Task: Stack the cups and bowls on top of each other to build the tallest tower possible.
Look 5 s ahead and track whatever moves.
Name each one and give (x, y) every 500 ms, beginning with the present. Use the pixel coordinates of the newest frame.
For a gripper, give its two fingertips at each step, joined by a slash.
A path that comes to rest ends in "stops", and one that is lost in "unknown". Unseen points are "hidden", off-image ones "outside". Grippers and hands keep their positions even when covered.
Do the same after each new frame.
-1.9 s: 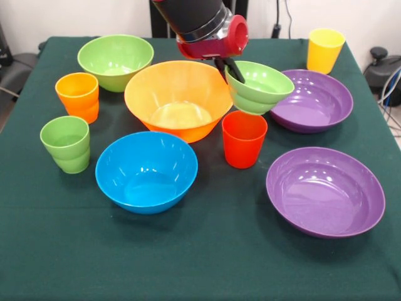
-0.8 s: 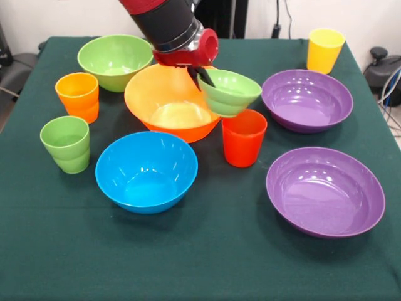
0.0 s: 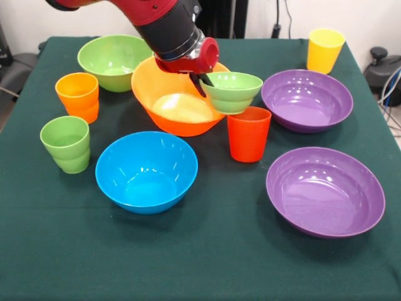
small ribbed green bowl: (231, 92) (229, 96) (221, 90) (217, 79) (222, 74) (237, 68) (240, 71) (241, 73) (240, 81) (245, 88) (253, 92)
large orange bowl: (183, 95) (184, 94) (184, 93) (184, 93) (184, 93) (184, 93) (184, 93) (184, 93) (184, 93) (188, 91) (195, 90)
black two-finger gripper: (205, 97)/(213, 87) (204, 96)/(214, 94) (196, 87)/(208, 87) (192, 78)/(203, 77) (196, 74)/(208, 72) (211, 68)/(223, 66) (215, 71)/(226, 69) (216, 73)/(227, 70) (216, 81)/(226, 78) (220, 89)/(231, 86) (229, 92)/(240, 91)

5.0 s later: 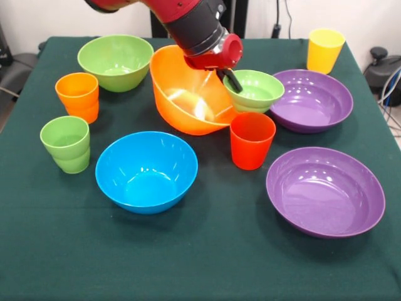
small ribbed green bowl: (253, 92) (257, 92) (246, 77) (239, 64) (244, 59) (250, 65) (251, 76) (237, 79) (223, 79) (224, 84) (227, 87)
large orange bowl: (195, 90) (189, 92) (184, 94) (180, 95) stops
black two-finger gripper: (229, 92)/(240, 91) (232, 92)/(243, 91) (221, 77)/(233, 76) (213, 63)/(226, 61) (218, 59)/(231, 57) (224, 65)/(237, 63) (223, 76)/(236, 74) (208, 78)/(222, 77) (195, 77)/(209, 77) (197, 82)/(211, 82) (200, 85)/(214, 85)

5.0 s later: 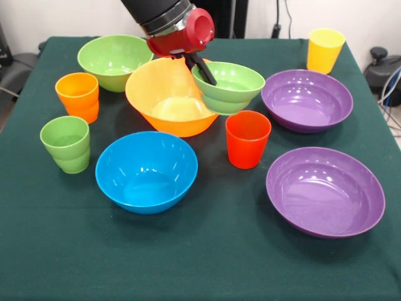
small ribbed green bowl: (227, 87) (227, 87) (227, 87) (229, 86) (236, 82) (249, 67) (261, 48) (270, 30) (260, 32) (252, 43) (246, 48)
black two-finger gripper: (200, 85)/(214, 85) (200, 85)/(214, 85) (200, 85)/(214, 84) (203, 84)/(216, 83) (210, 80)/(223, 78) (221, 64)/(233, 61) (234, 47)/(245, 38) (243, 32)/(253, 18) (233, 32)/(243, 19) (225, 43)/(235, 31) (219, 48)/(230, 37)

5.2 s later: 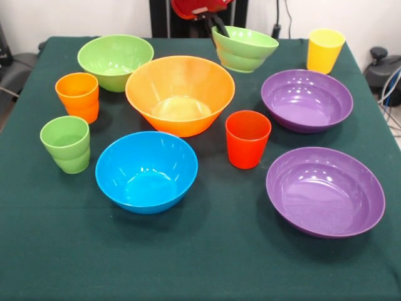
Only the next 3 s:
small ribbed green bowl: (244, 48) (239, 45) (237, 45) (249, 46) (255, 50) (242, 55) (234, 55)
black two-finger gripper: (217, 49)/(228, 38) (212, 46)/(224, 38) (210, 47)/(222, 38) (221, 47)/(233, 36) (225, 51)/(237, 38) (211, 56)/(223, 43) (202, 55)/(215, 43)

